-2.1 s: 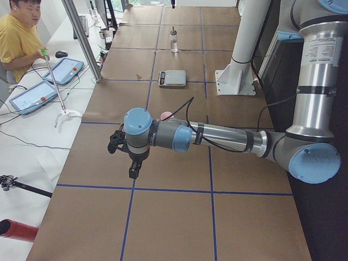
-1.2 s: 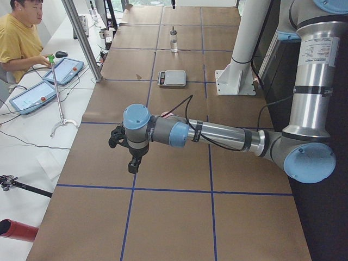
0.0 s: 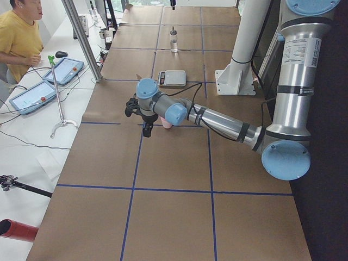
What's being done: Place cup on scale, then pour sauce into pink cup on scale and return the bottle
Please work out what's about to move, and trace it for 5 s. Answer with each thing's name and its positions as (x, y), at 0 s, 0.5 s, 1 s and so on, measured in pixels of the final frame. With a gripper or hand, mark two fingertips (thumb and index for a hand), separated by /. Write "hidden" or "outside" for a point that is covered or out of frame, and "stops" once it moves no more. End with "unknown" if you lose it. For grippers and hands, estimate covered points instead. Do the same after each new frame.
pink cup: (167, 120) (167, 120) (167, 120) (167, 120) (168, 120) (168, 120) (167, 109) (168, 93) (172, 80) (176, 70) (175, 71)
person's hand: (40, 55)/(41, 60) (39, 55)/(40, 59) (39, 54)/(40, 58) (43, 46)/(45, 50) (44, 45)/(46, 49) (43, 48)/(45, 52) stops
robot's left gripper: (149, 136)/(154, 122) (157, 125)/(160, 112) (159, 128)/(162, 115) (164, 125)/(166, 114) (166, 126)/(168, 116) (168, 125)/(169, 121) (168, 115)/(168, 115) (167, 83)/(167, 83) (174, 73)/(174, 73) stops

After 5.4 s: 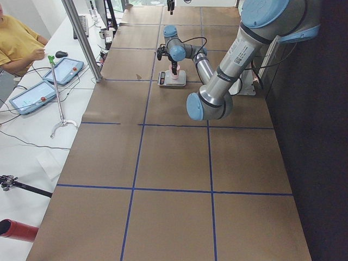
robot's left gripper: (176, 75)/(177, 67) (172, 75)/(173, 64) (165, 75)/(165, 64) (159, 80)/(161, 68) (154, 92)/(158, 80) (149, 102)/(154, 91) (147, 105)/(153, 94) stops
robot's right gripper: (173, 15)/(170, 12) (178, 22)/(177, 18) (187, 34)/(186, 30) (186, 42)/(186, 36) (181, 43)/(181, 37) (178, 40)/(178, 35) (177, 42)/(177, 36) (177, 44)/(177, 37) (175, 43)/(175, 37) stops

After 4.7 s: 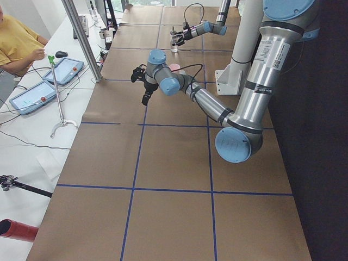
clear glass sauce bottle: (173, 41) (173, 41) (172, 41) (171, 44) (170, 46) stops
robot's left gripper: (145, 105)/(151, 94) (146, 104)/(151, 93) (147, 105)/(152, 94) (148, 110)/(154, 99) (142, 118)/(151, 107) (141, 119)/(150, 109) (141, 120)/(150, 109) (142, 121)/(151, 111) stops
robot's right gripper: (173, 45)/(173, 38) (172, 44)/(172, 39) (171, 45)/(170, 40) (167, 49)/(165, 43) (164, 52)/(163, 44) (167, 54)/(166, 46) (168, 53)/(167, 45) stops

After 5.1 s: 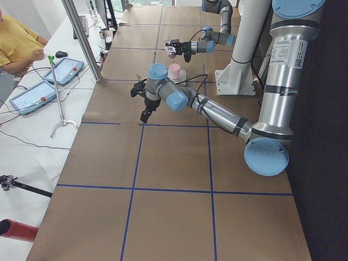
clear glass sauce bottle: (170, 48) (170, 48) (172, 50) (173, 49) (174, 48) (176, 44) (177, 41) stops
robot's right gripper: (169, 51)/(166, 45) (168, 50)/(166, 45) (169, 51)/(167, 45) (171, 54)/(169, 45) (173, 54)/(172, 47) (175, 45)/(174, 41) (176, 42)/(176, 38) (176, 43)/(176, 39) stops

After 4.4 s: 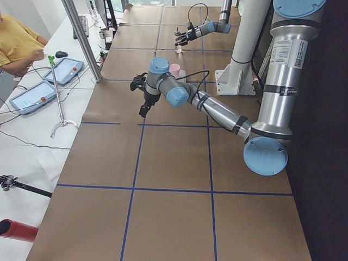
robot's left gripper: (144, 116)/(152, 106) (144, 116)/(152, 105) (143, 115)/(152, 104) (143, 115)/(151, 104) (142, 115)/(151, 104) (142, 116)/(151, 104) (142, 118)/(150, 106) (142, 122)/(150, 110) (145, 134)/(153, 121) (135, 164)/(145, 149) (140, 174)/(146, 156)
robot's right gripper: (176, 45)/(176, 40) (177, 45)/(177, 39) (178, 44)/(178, 38) (180, 45)/(179, 39) (186, 45)/(184, 39) (191, 43)/(189, 37) (189, 38)/(187, 32) (181, 30)/(181, 24) (173, 19)/(172, 12) (171, 6)/(170, 1) (175, 4)/outside

